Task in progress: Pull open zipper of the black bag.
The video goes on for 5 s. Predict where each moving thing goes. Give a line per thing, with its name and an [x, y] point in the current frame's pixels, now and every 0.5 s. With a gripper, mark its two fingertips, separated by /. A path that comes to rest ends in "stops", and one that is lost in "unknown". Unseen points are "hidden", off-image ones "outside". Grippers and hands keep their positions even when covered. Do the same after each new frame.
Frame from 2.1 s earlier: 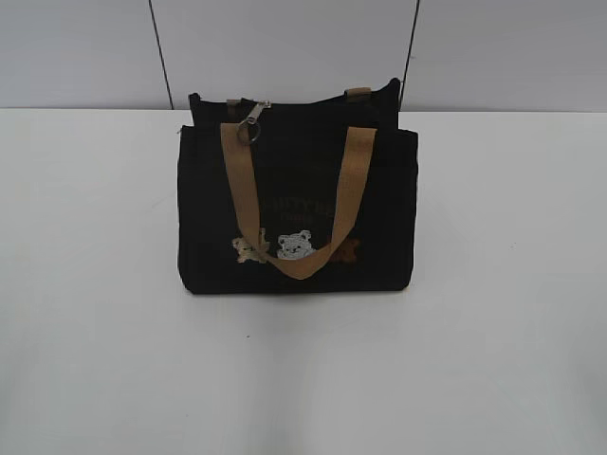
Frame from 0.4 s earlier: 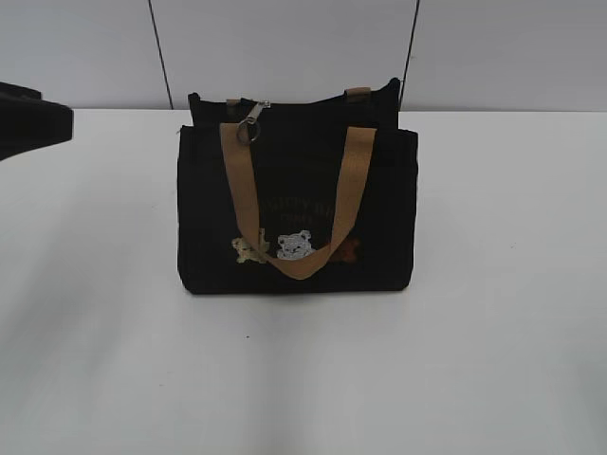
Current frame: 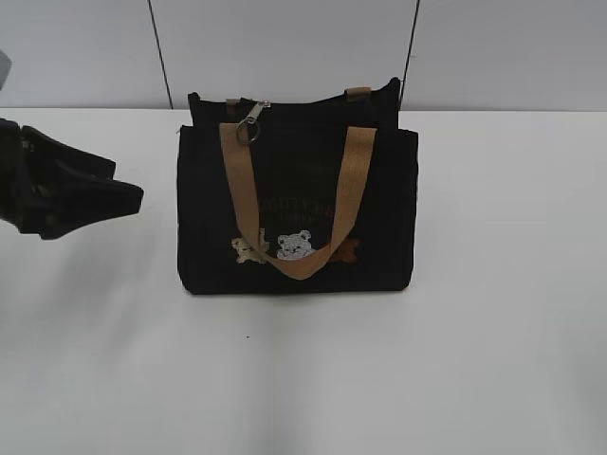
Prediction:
robot's left gripper: [112, 167]/[138, 189] [158, 172]/[179, 189] [197, 206]/[206, 213] [201, 209]/[202, 210] stops
robot's right gripper: outside outside outside outside outside outside [367, 184]/[396, 150] [246, 169]/[275, 141] [226, 163]/[258, 141] [221, 160]/[254, 143] [220, 144]/[248, 130]

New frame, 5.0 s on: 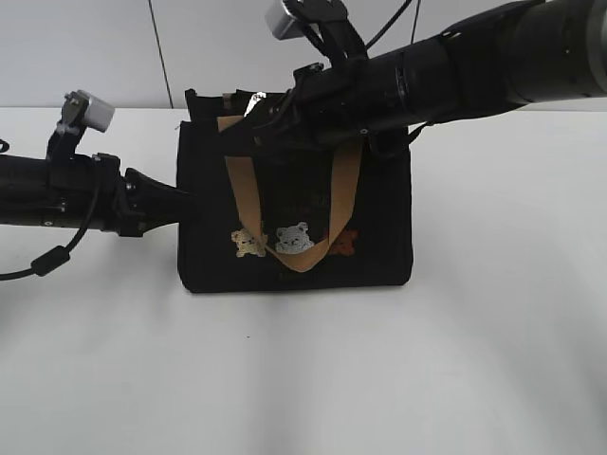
metal zipper pull with ring: [250, 112] [252, 108] [272, 99] [346, 92] [411, 112] hidden hidden hidden hidden hidden hidden
robot's left gripper: [201, 207]/[203, 208] [201, 207]/[203, 208] [202, 207]/[203, 208] [202, 207]/[203, 207] [202, 207]/[203, 208] [199, 204]/[205, 209] [147, 168]/[177, 180] [56, 162]/[97, 174] outside outside outside
robot's right gripper: [220, 144]/[248, 130] [247, 129]/[247, 129] [270, 108]/[270, 108] [343, 107]/[343, 107] [414, 108]/[414, 108] [413, 109]/[428, 106] [443, 105]/[470, 91] [470, 203]/[502, 180] [562, 268]/[602, 235] outside outside

